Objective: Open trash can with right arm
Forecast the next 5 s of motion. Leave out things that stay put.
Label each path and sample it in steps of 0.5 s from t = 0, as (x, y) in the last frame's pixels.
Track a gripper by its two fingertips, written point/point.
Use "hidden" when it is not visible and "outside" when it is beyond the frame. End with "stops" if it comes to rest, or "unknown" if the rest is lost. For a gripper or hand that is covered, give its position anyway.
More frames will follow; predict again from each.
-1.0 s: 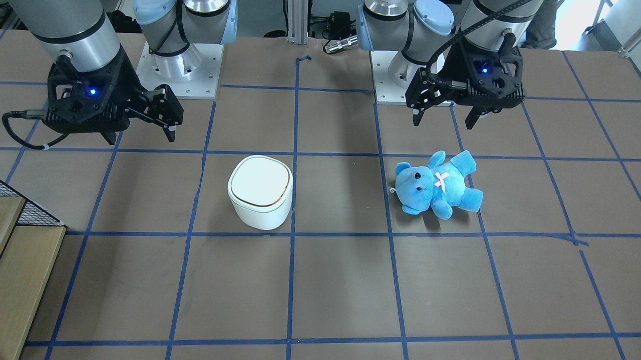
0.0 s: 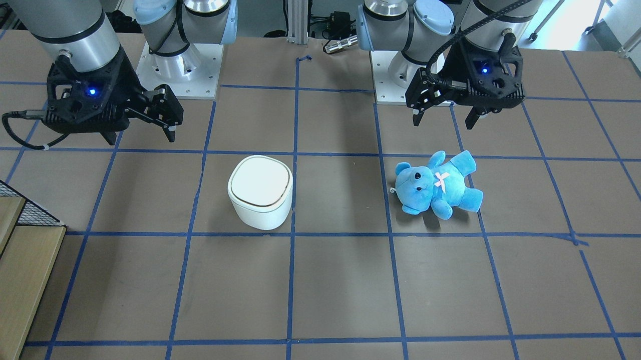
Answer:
robot's right gripper: (170, 137)/(115, 139) (171, 137)/(116, 138) (176, 137)/(123, 136) (233, 142)/(191, 139) (250, 152)/(246, 152) (251, 174)/(251, 174) (252, 178)/(252, 178) (251, 177)/(251, 177) (245, 158)/(245, 158) (248, 150)/(211, 149) (203, 145)/(150, 150)

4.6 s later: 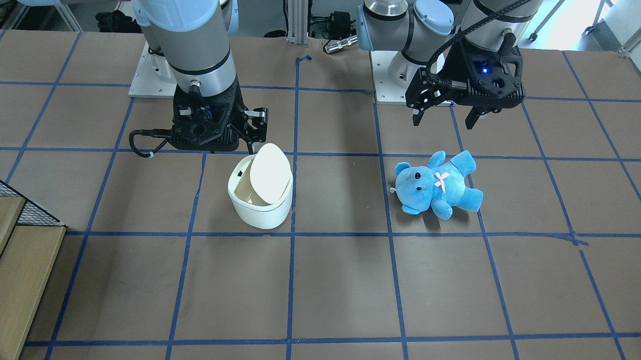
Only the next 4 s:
robot's right gripper: (245, 150)/(206, 149) (198, 145)/(145, 151) (168, 140)/(114, 145) (169, 128)/(116, 133) (170, 130)/(117, 135) (177, 119)/(126, 124) (174, 126)/(124, 124) stops

